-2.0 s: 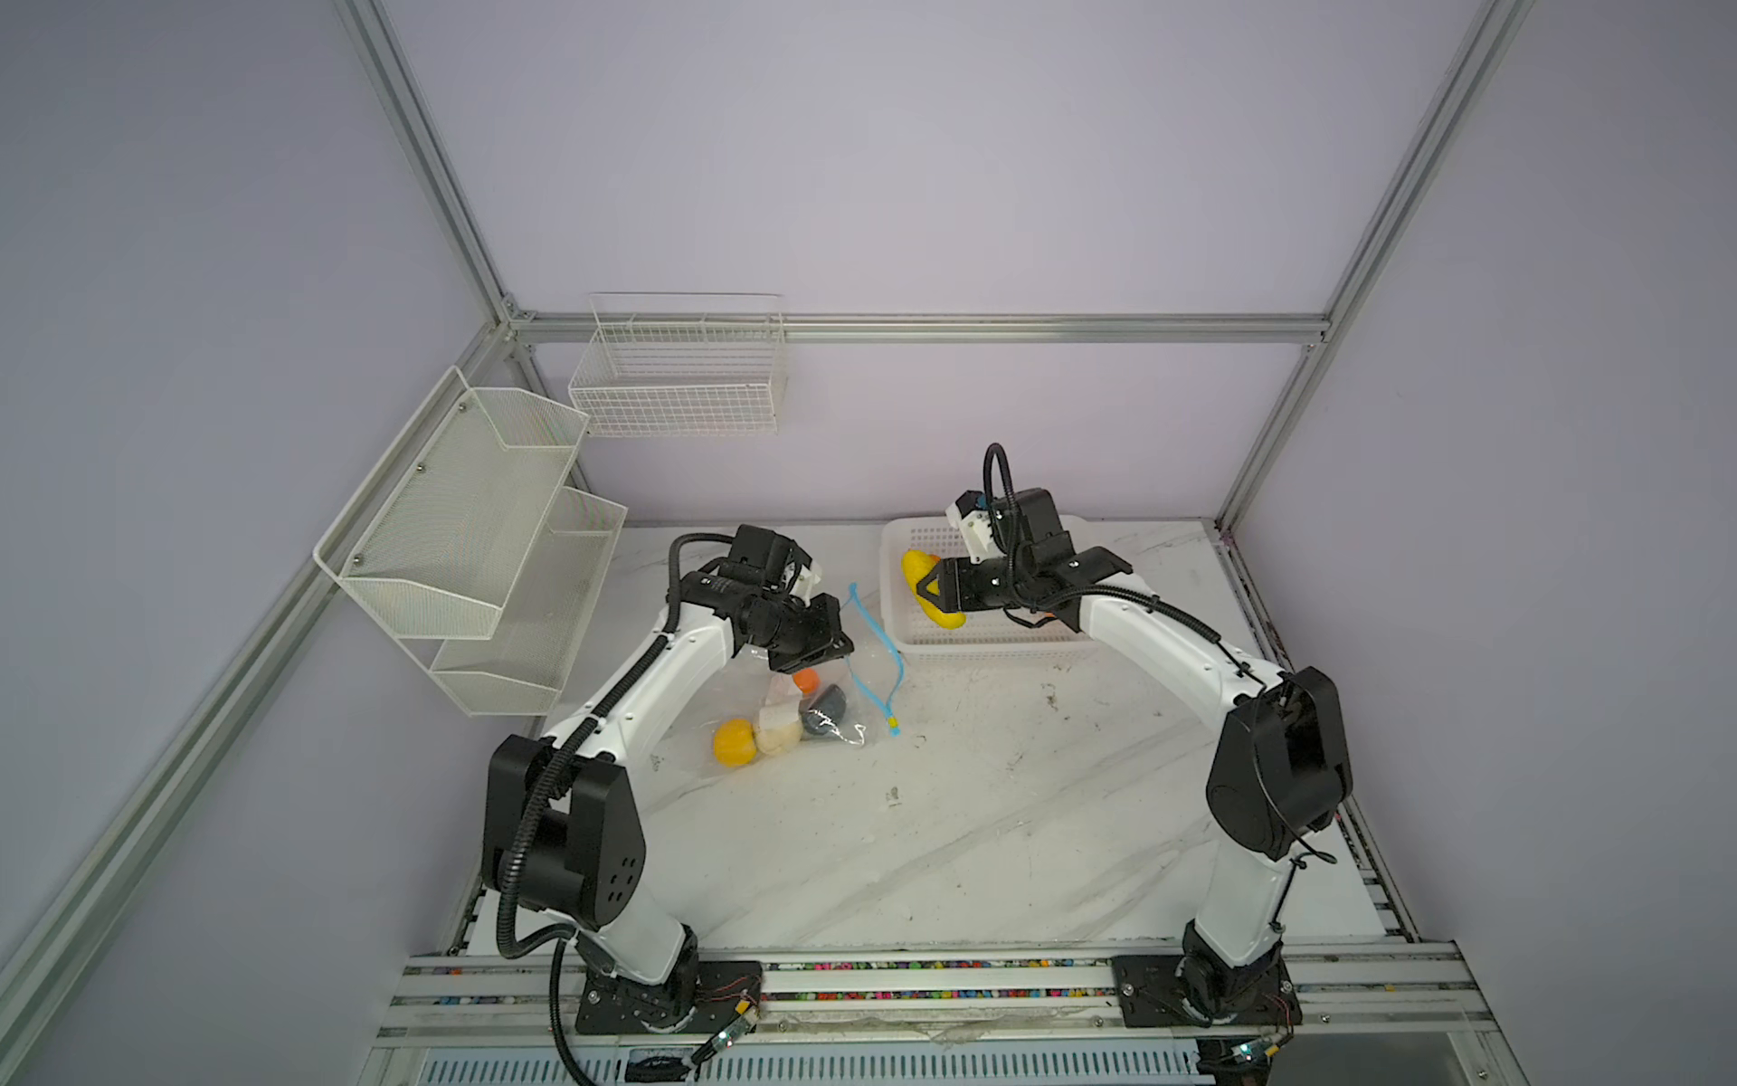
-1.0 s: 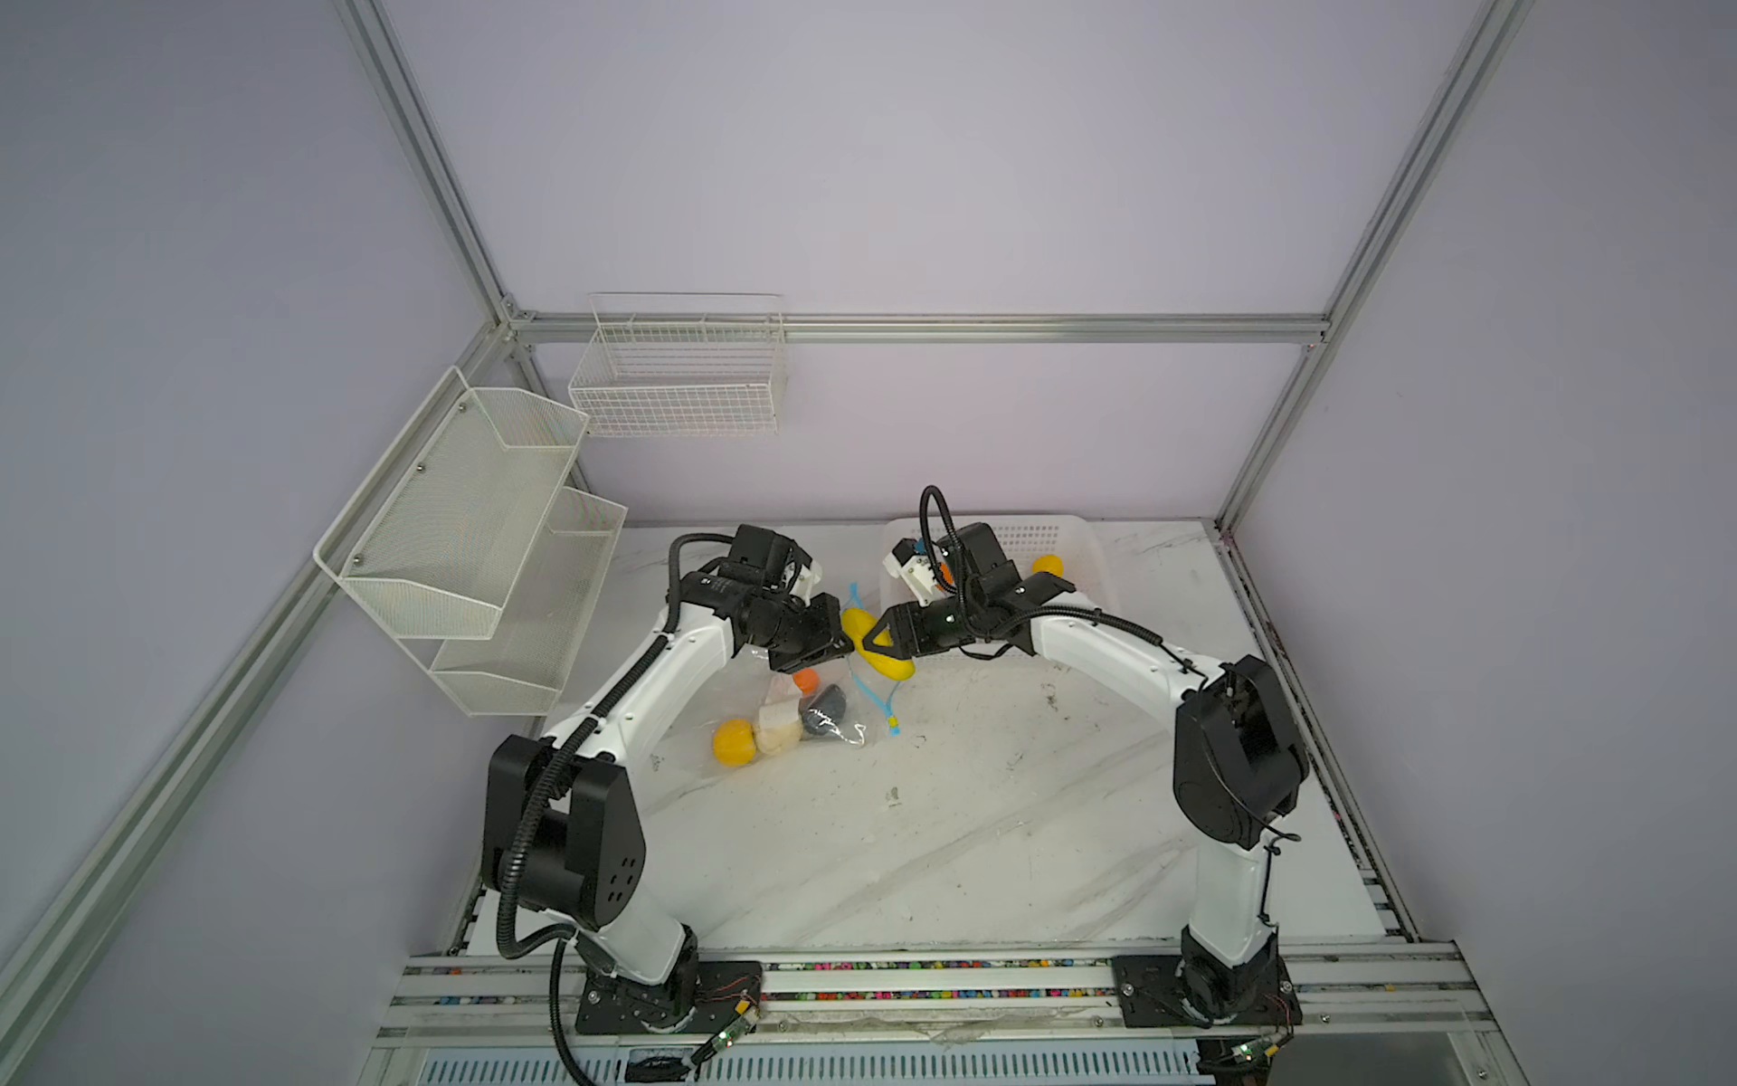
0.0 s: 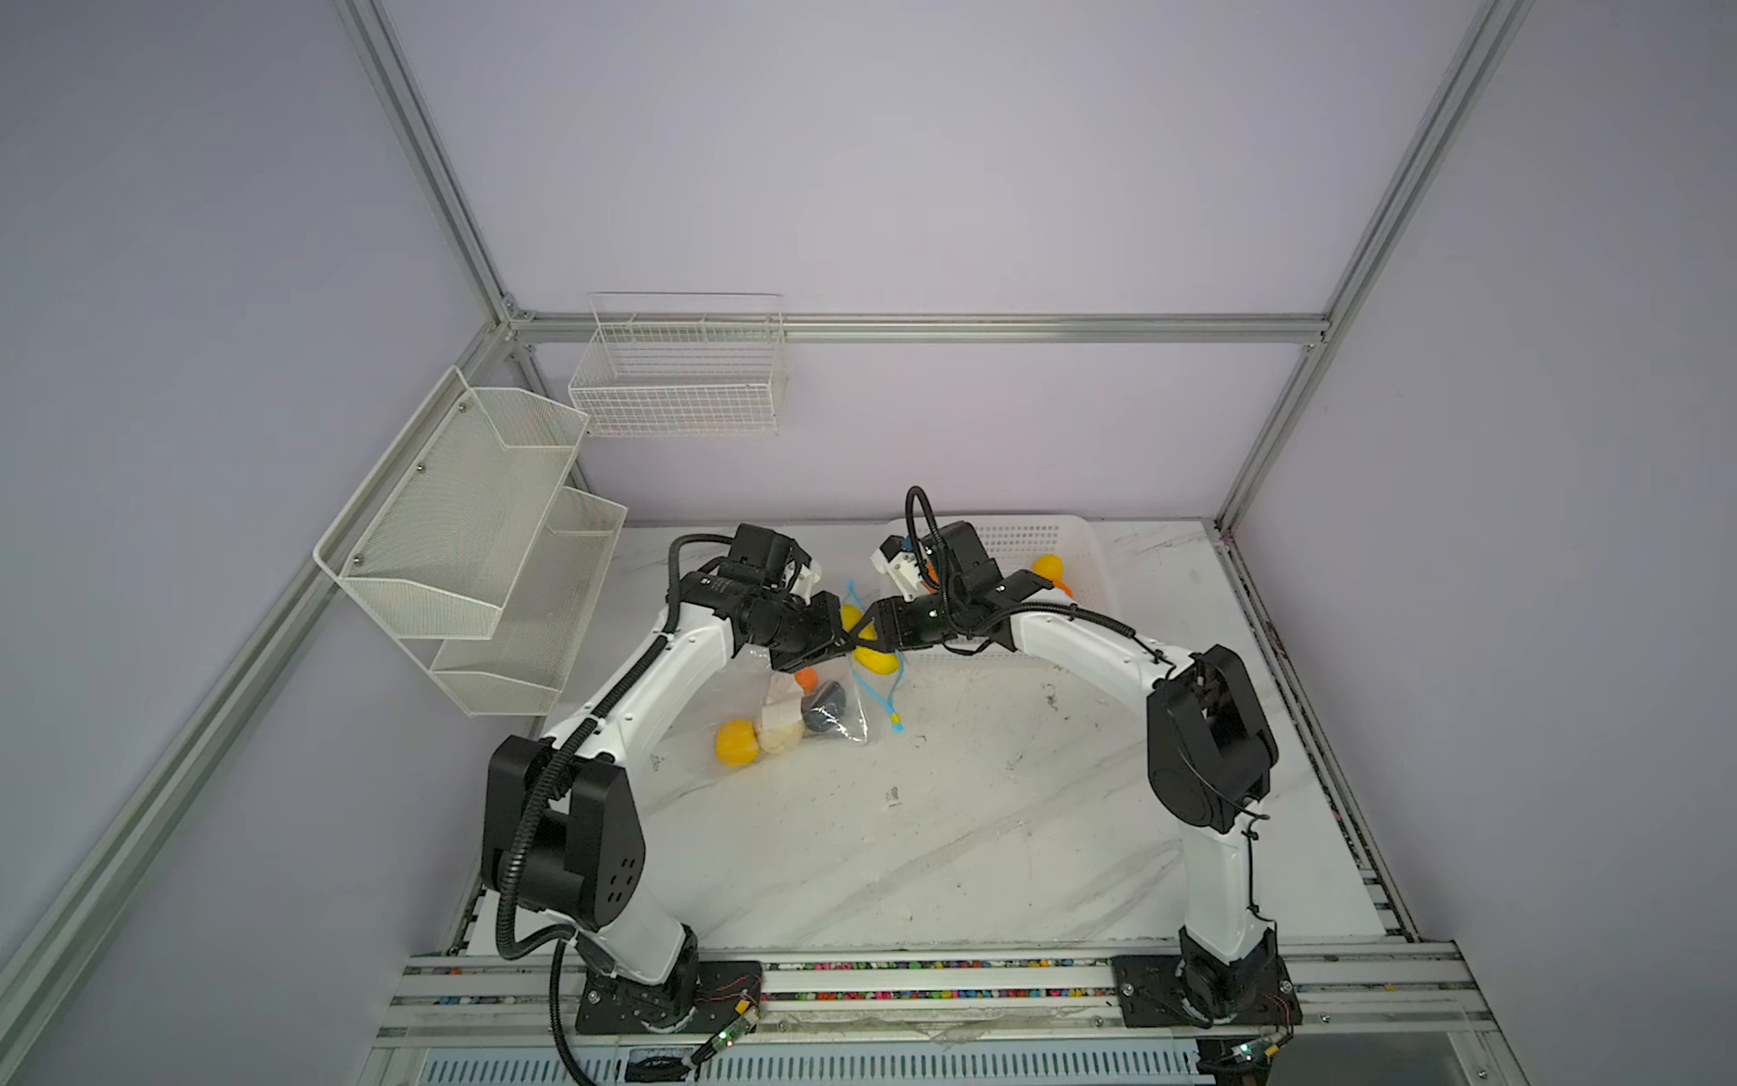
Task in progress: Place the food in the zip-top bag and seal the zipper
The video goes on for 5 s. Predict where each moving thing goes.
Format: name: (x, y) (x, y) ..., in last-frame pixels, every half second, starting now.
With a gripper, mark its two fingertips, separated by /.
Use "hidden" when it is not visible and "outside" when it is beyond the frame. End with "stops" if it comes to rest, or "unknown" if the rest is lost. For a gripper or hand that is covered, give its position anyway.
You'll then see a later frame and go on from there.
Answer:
long yellow toy fruit: (866, 641) (863, 641) (828, 668) stops
robot's right gripper: (849, 639)/(871, 638) (844, 641)/(867, 640) (842, 640)/(869, 640) (851, 614)/(881, 612) (879, 581)/(913, 577) (901, 573)/(938, 567) (913, 577)/(950, 570) (925, 584)/(961, 578) (926, 580)/(962, 574) (912, 581)/(955, 573) (912, 576)/(955, 569)

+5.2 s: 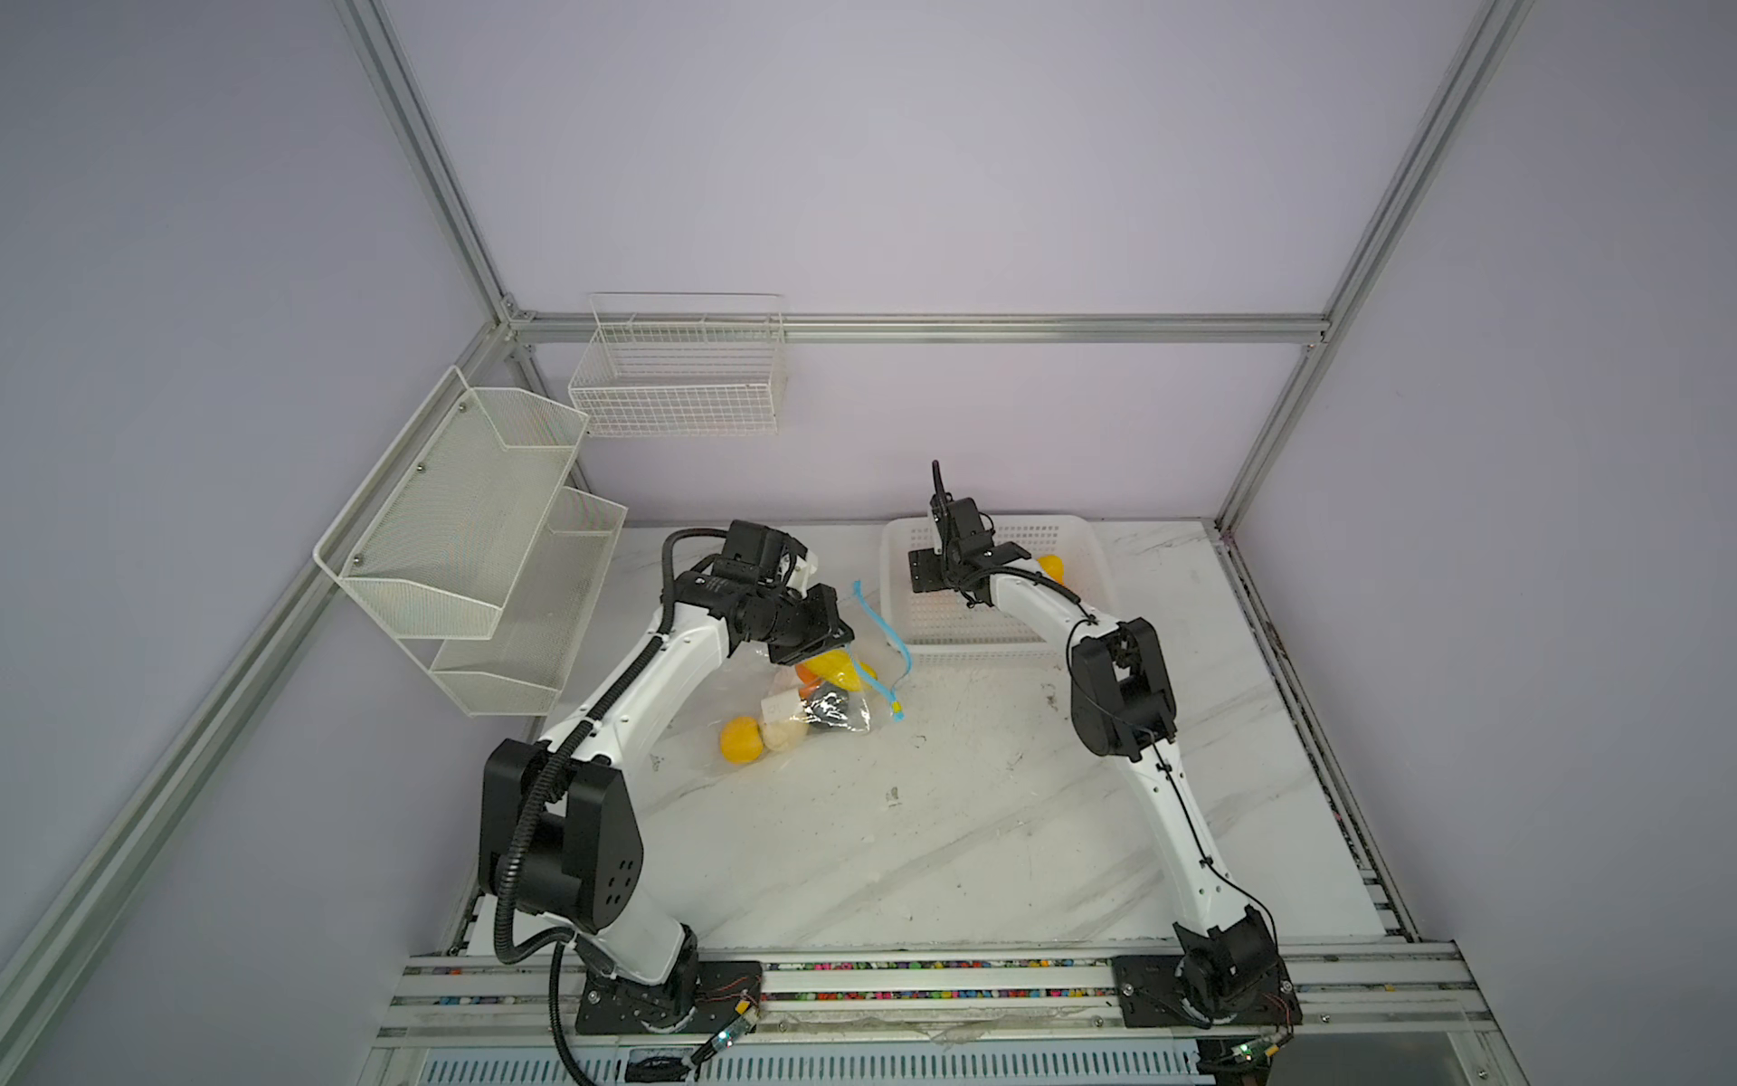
small orange tangerine: hidden hidden hidden hidden hidden (925, 598) (893, 627) (882, 641) (873, 649) (864, 664) (851, 689)
robot's right gripper: (914, 568)/(955, 562) (918, 574)/(952, 569) (921, 574)/(954, 569) (928, 571)/(961, 566) (933, 568)/(967, 563) (902, 601)/(933, 593) (871, 628)/(899, 618) (859, 649)/(886, 639) (849, 657)/(877, 646) stops

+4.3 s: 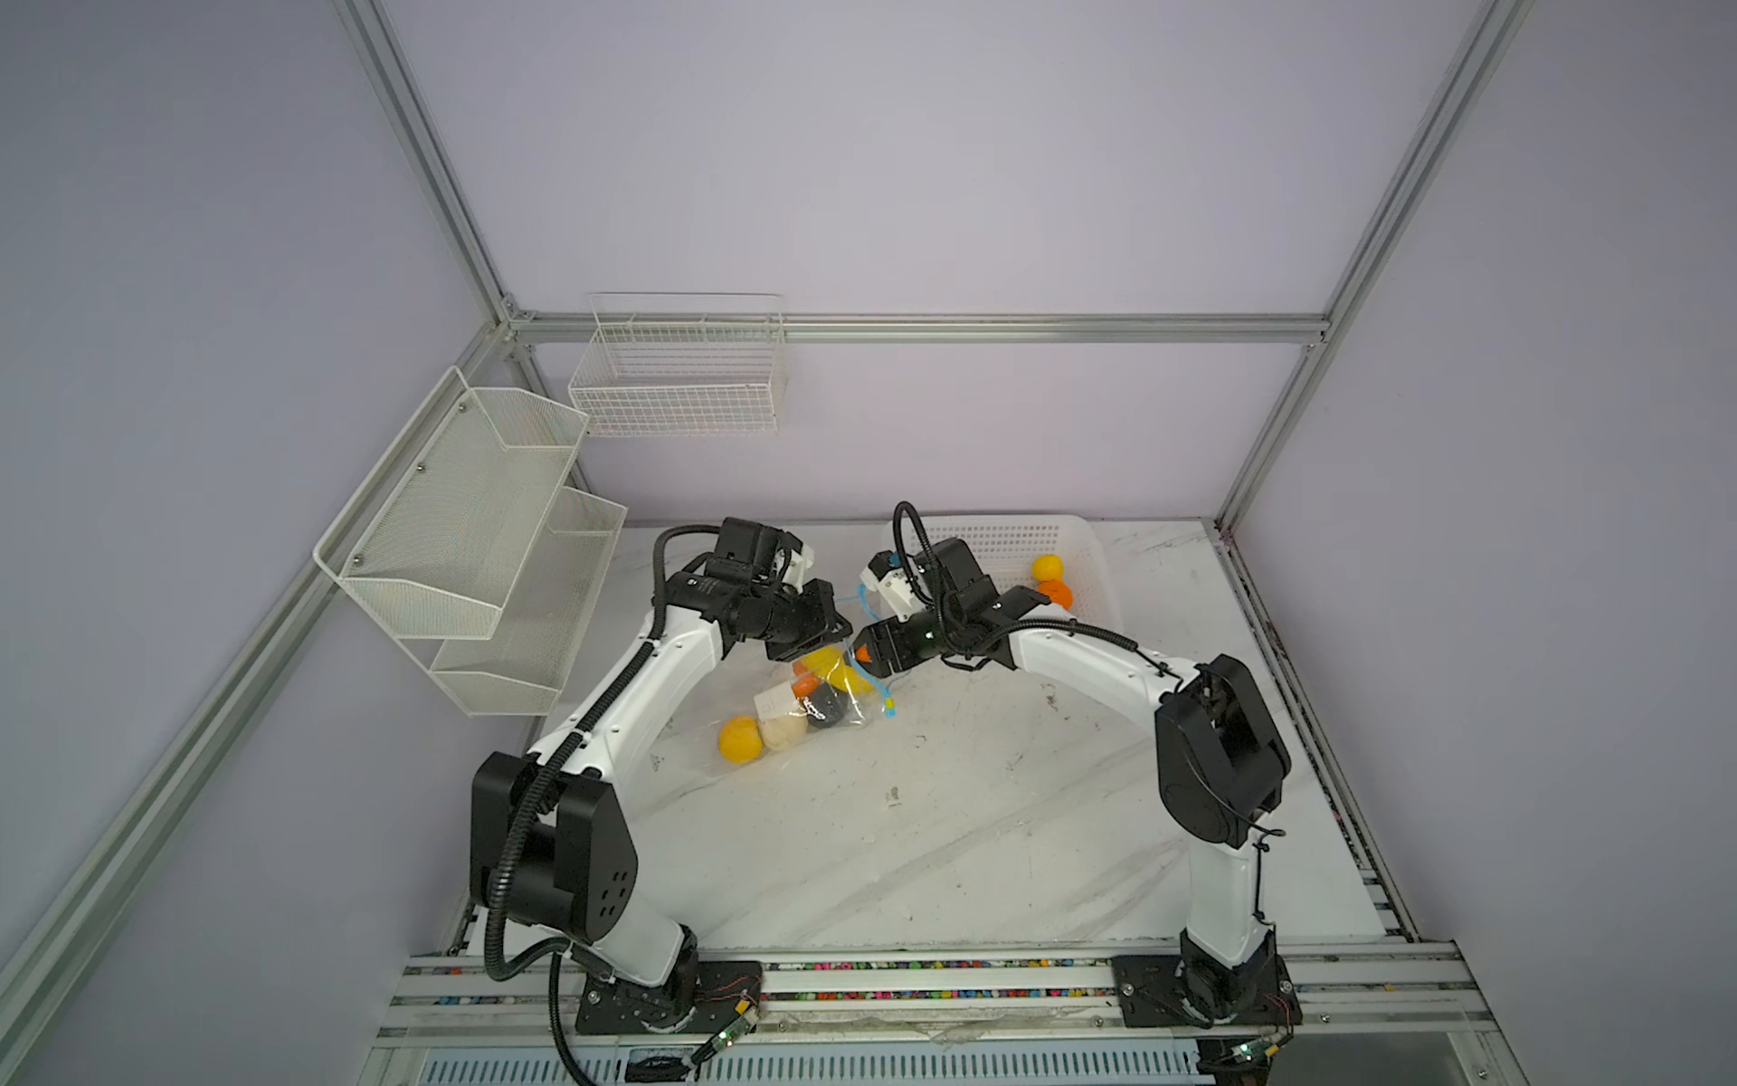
small orange tangerine: (868, 654) (856, 679) (844, 704) stops
robot's right gripper: (844, 660)/(875, 647) (844, 660)/(875, 647) (855, 642)/(888, 629) (902, 567)/(942, 556) (982, 563)/(1022, 559) (1023, 563)/(1065, 561) (1032, 577)/(1073, 575) (1032, 586)/(1072, 584) (1032, 594)/(1070, 592) stops

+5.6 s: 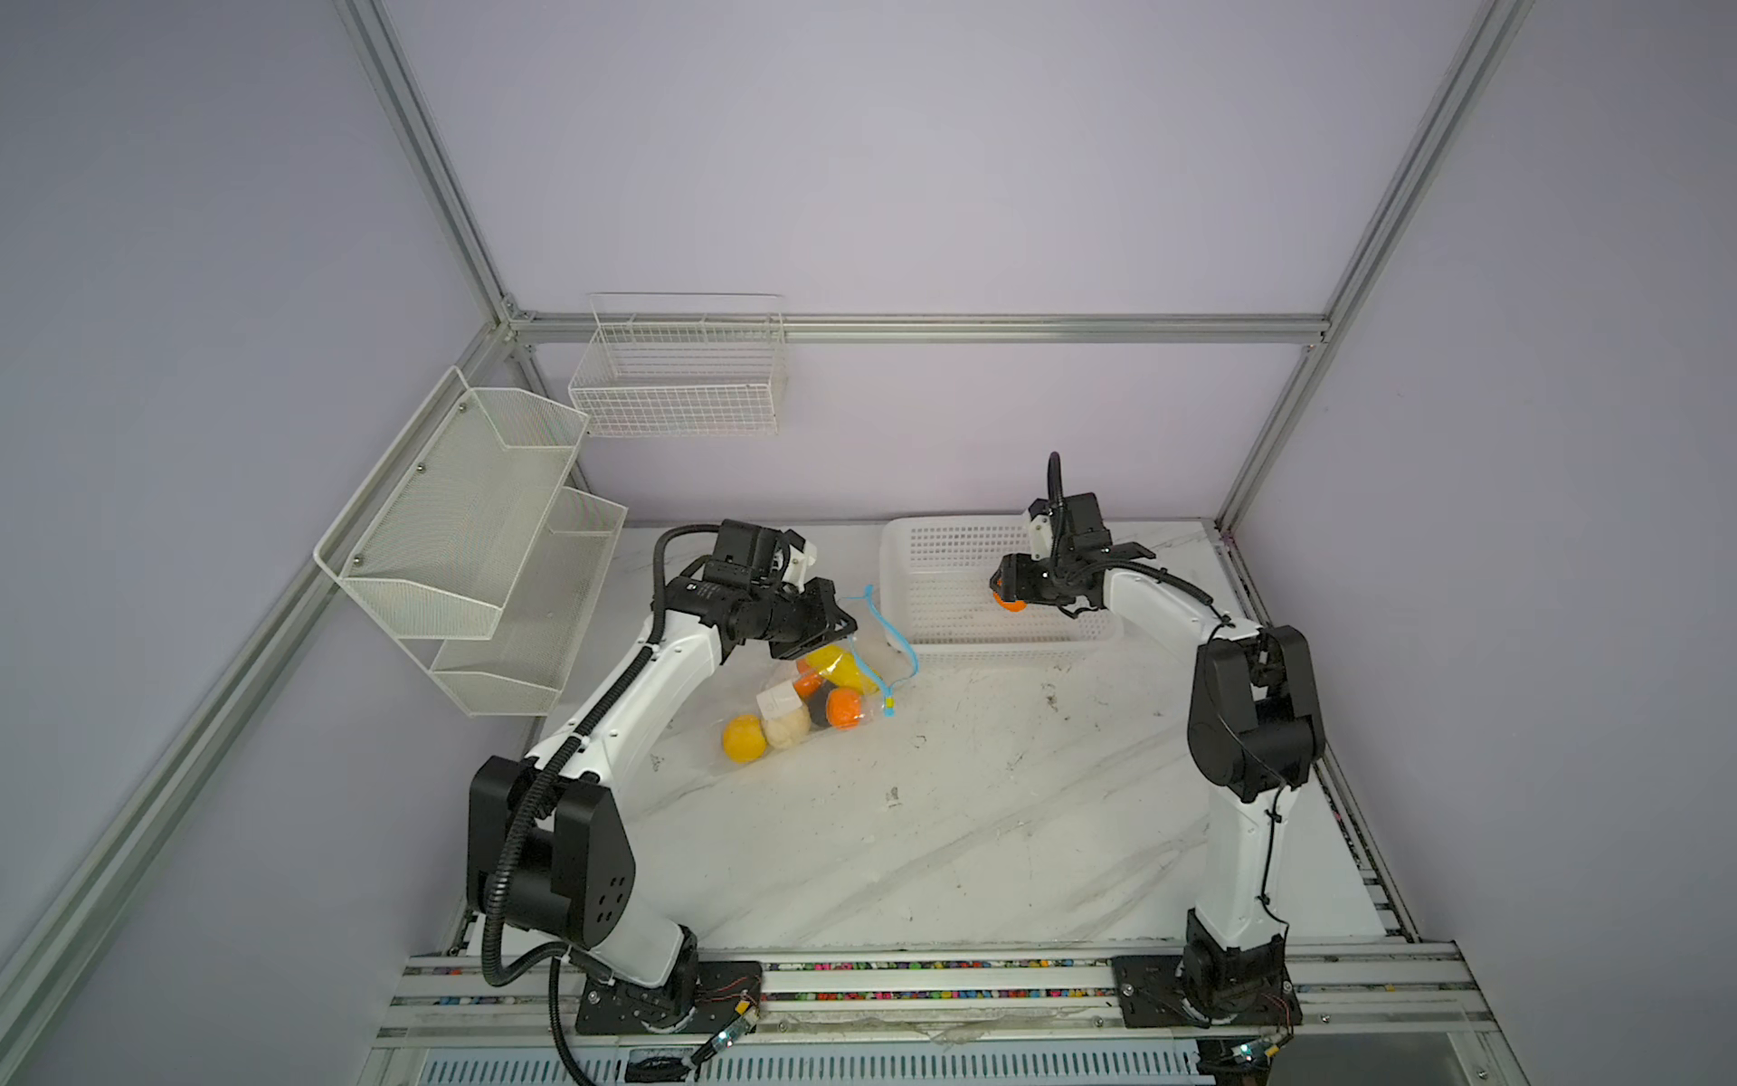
orange-pink peach: (1012, 589) (952, 609) (913, 623) (897, 634) (880, 644) (871, 650) (859, 653) (832, 659) (788, 670) (770, 675) (768, 678)
robot's right gripper: (992, 583)/(1023, 586) (920, 597)/(946, 594) (885, 616)/(909, 612) (862, 631)/(884, 625) (852, 642)/(874, 634) (844, 648)/(866, 643) (830, 659)/(852, 655) (823, 647)/(845, 644) (820, 648)/(845, 645) (832, 648)/(860, 644) (897, 592)/(932, 584)

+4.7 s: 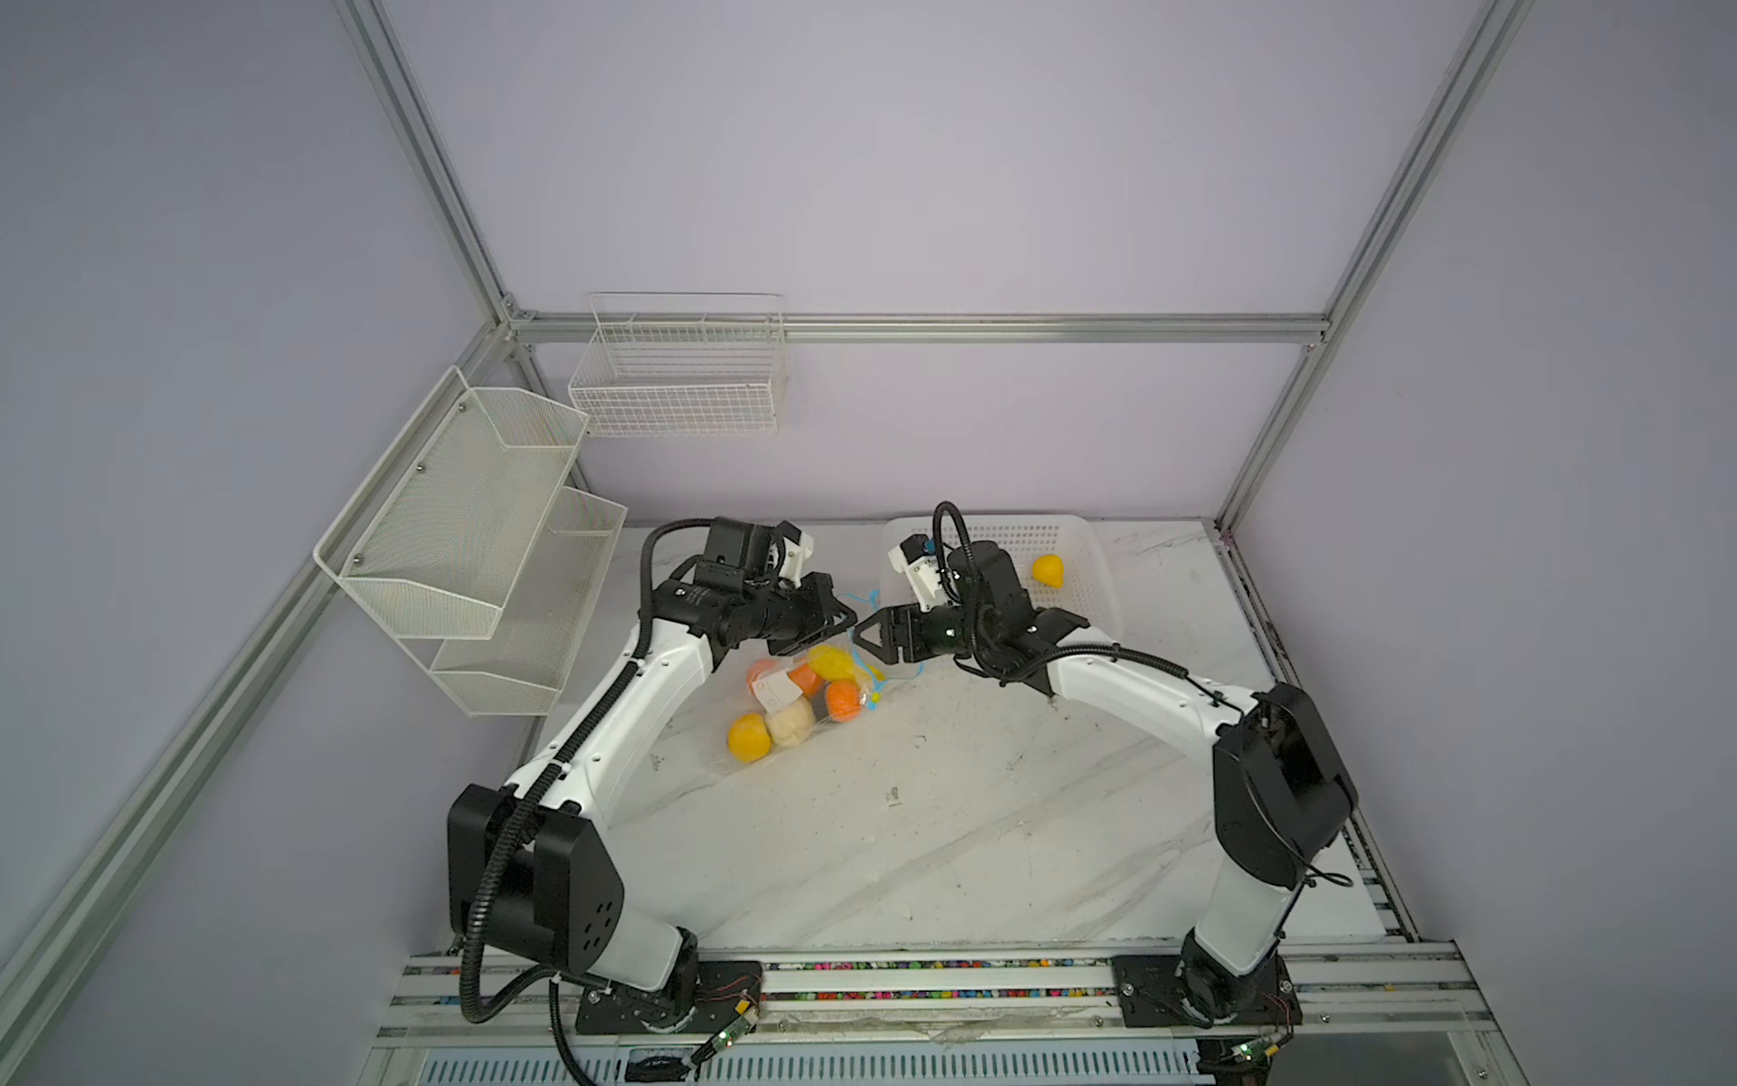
robot's right gripper: (850, 635)/(881, 629) (936, 558)/(975, 553) (989, 570)/(1029, 568) (1019, 554)/(1060, 553) (1027, 554)/(1067, 554) (1024, 560)/(1064, 559) stops

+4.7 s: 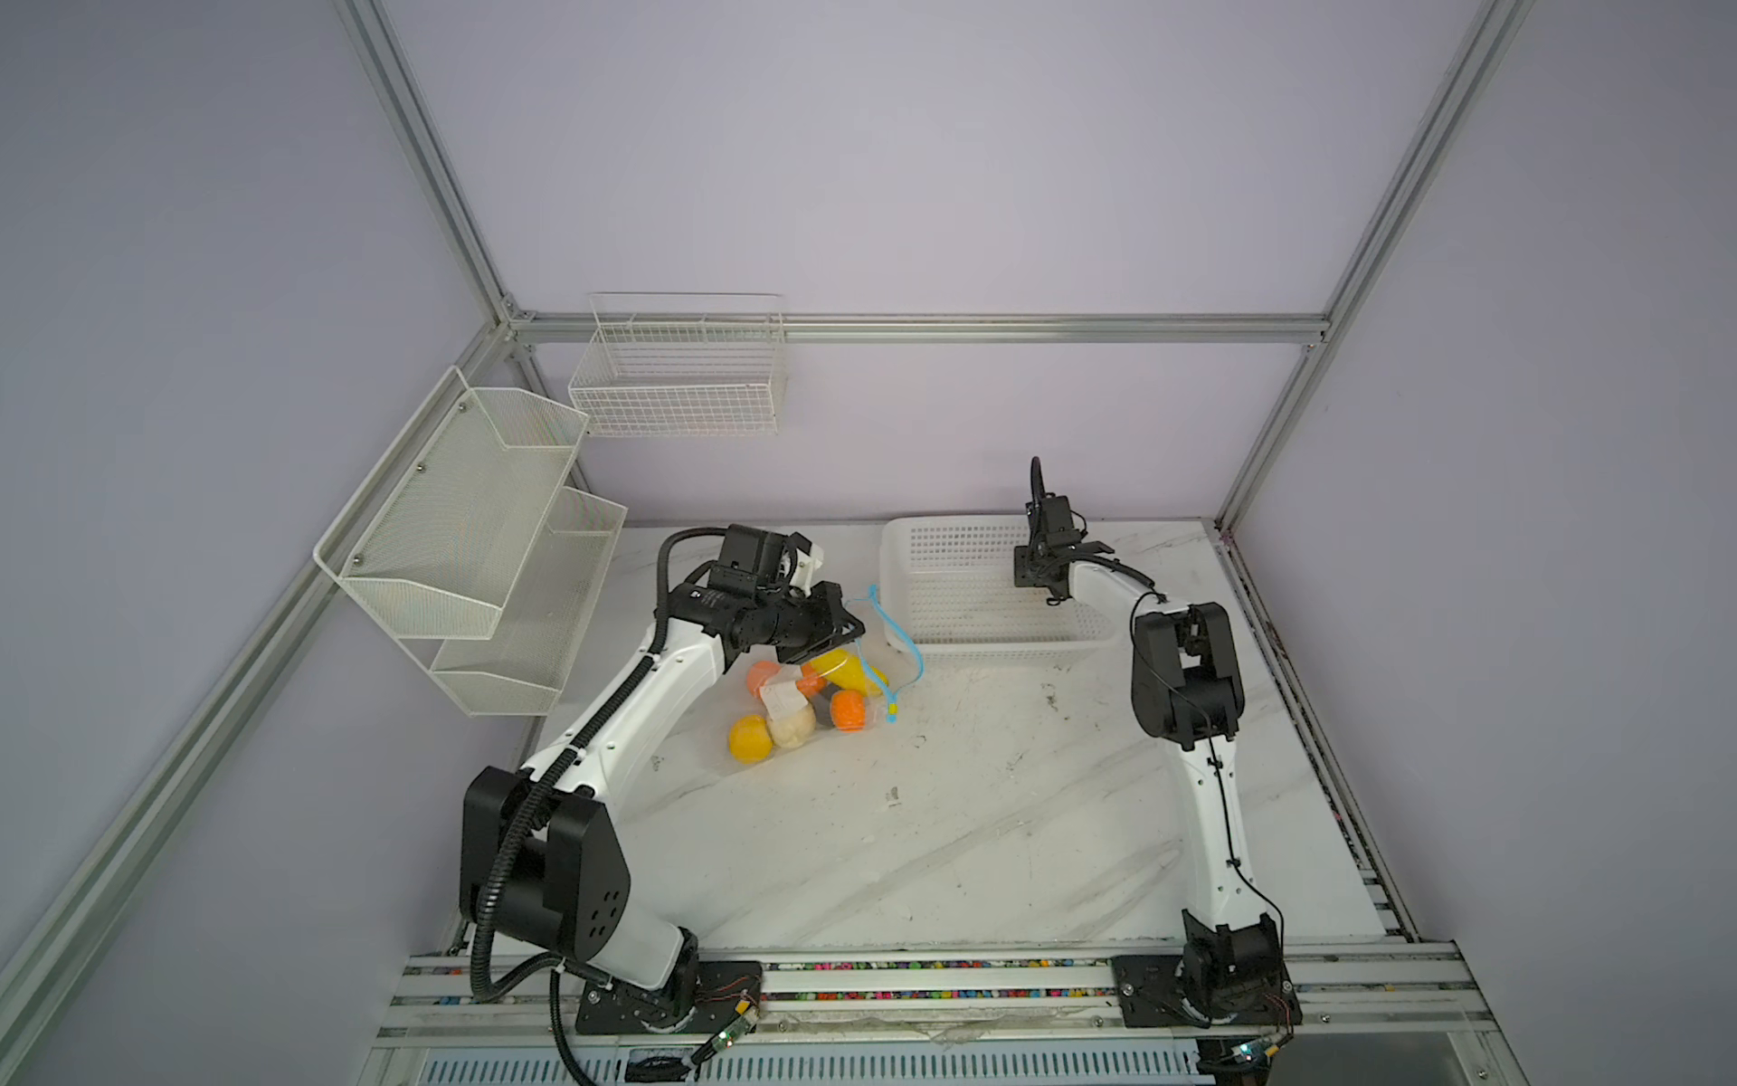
small yellow lemon: hidden hidden hidden hidden hidden (930, 578) (907, 616) (892, 631) (883, 640) (874, 649) (868, 654)
robot's right gripper: (1025, 565)/(1056, 564) (1026, 564)/(1057, 564) (1020, 566)/(1051, 566) (1005, 561)/(1035, 563) (973, 543)/(1000, 545) (910, 576)/(935, 574) (885, 615)/(908, 614) (868, 630)/(890, 630) (858, 642)/(879, 642) (847, 653)/(869, 653) (837, 663)/(860, 663)

